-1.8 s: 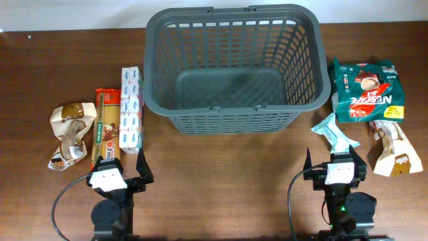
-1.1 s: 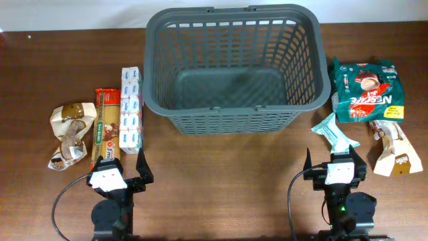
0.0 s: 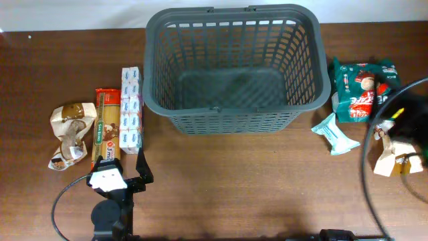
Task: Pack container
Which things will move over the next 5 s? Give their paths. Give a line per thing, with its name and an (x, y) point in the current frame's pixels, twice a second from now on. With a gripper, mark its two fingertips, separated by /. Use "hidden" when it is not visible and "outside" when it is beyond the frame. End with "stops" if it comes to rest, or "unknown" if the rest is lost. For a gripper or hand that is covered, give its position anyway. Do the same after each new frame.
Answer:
green Nescafe bag: (368, 91) (368, 91) (368, 91) (367, 90) (376, 84) (367, 55) (358, 26) (331, 30) (293, 54) (254, 79) (249, 82)
robot's right gripper: (376, 74)/(427, 83) (387, 54)/(425, 69) (342, 87)/(375, 89) (334, 93)/(363, 93) (355, 94)/(356, 94) (365, 72)/(366, 72) (388, 13)/(389, 13) (268, 10)/(269, 10) (234, 51)/(235, 50) (239, 83)/(247, 76) (364, 5)/outside

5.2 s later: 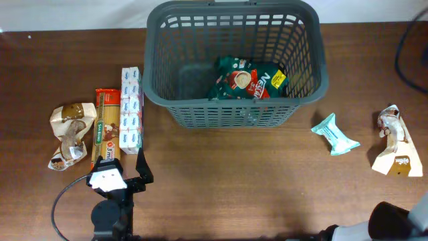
beige and brown pouch: (397, 143) (397, 143) (395, 140) (399, 103) (298, 70) (218, 51) (222, 85) (219, 83) stops
small light teal packet: (335, 135) (335, 135) (335, 135) (335, 135) (335, 135) (335, 135) (335, 135) (335, 135) (335, 135) (336, 135) (357, 104)
robot's right gripper: outside (379, 135)/(414, 145) (382, 146)/(401, 151) (404, 108)/(404, 108) outside (231, 69)/(231, 69) (219, 83)/(237, 70) (399, 38)/outside (337, 130)/(366, 124) (322, 137)/(339, 131) (352, 93)/(353, 93)

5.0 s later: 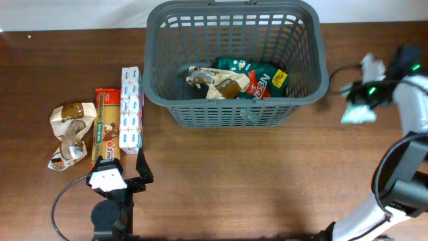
small light teal packet: (357, 104) (297, 27) (239, 56) (237, 61) stops
Kleenex tissue multipack: (131, 110) (131, 110) (131, 110) (131, 110) (131, 110) (131, 110) (131, 110) (131, 110) (132, 109) (114, 53) (109, 12)
robot's left gripper: (108, 157)/(140, 148) (108, 157)/(140, 148) (108, 157)/(140, 148) (108, 157)/(140, 148) (105, 153)/(138, 145) (72, 116)/(111, 100) (93, 87)/(126, 75) (120, 108)/(143, 103) (136, 117)/(138, 117) (115, 55)/(120, 54) outside
robot's right gripper: (352, 93)/(353, 93) (286, 15)/(288, 14) (228, 65)/(233, 61) (268, 34)/(299, 19) (402, 48)/outside (379, 69)/(410, 85) stops

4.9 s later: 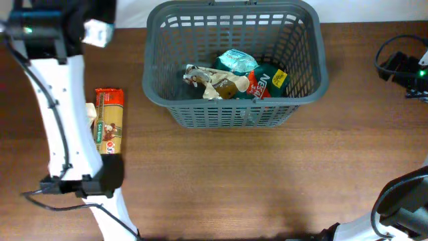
small light teal packet: (238, 61) (240, 60) (242, 58) (244, 57) stops
Kleenex tissue multipack: (99, 8) (148, 29) (197, 51) (245, 72) stops
orange spaghetti packet: (106, 136) (106, 136) (106, 136) (106, 136) (106, 136) (106, 136) (106, 136) (111, 132) (91, 37) (221, 22) (233, 62)
robot's left gripper: outside (229, 46)/(231, 52) (223, 62)/(227, 77) (127, 10)/(162, 44) (36, 91)/(79, 89) (93, 145)/(122, 137) (93, 147)/(122, 140) (111, 141)/(112, 140) (97, 48)/(99, 48) (219, 26)/(220, 28) (229, 63)/(231, 79)

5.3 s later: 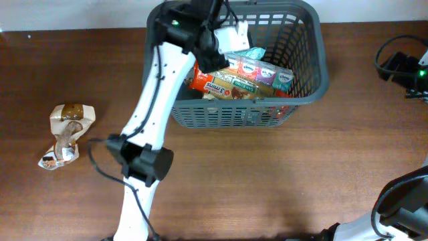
crumpled beige and brown pouch: (68, 135) (68, 135) (68, 135) (68, 135) (70, 134) (65, 119) (102, 79) (221, 33) (247, 44) (249, 68) (249, 68)
robot's left gripper: (217, 38)/(226, 60) (69, 25)/(106, 39) (58, 127)/(88, 125) (56, 143)/(86, 138) (62, 145)/(90, 140) (77, 144)/(79, 144) (46, 31)/(48, 31) (213, 21)/(214, 24) (226, 41)/(238, 69) outside outside/(40, 18)

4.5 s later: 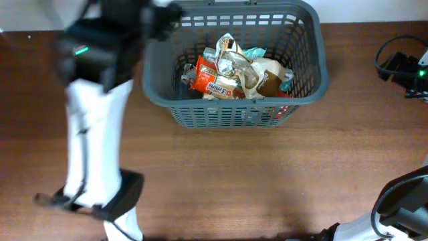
robot's left gripper: outside outside/(40, 18) outside/(41, 22) outside/(41, 22) outside/(42, 23) outside/(42, 23) outside/(42, 23) outside/(53, 28) (6, 74)/(64, 57) (74, 133)/(108, 117) (91, 160)/(121, 145)
robot's right gripper: (379, 69)/(409, 86) (379, 69)/(409, 86) (358, 54)/(393, 65) (363, 55)/(421, 50) (333, 132)/(379, 130) (320, 136)/(358, 138) (312, 143)/(347, 144) stops

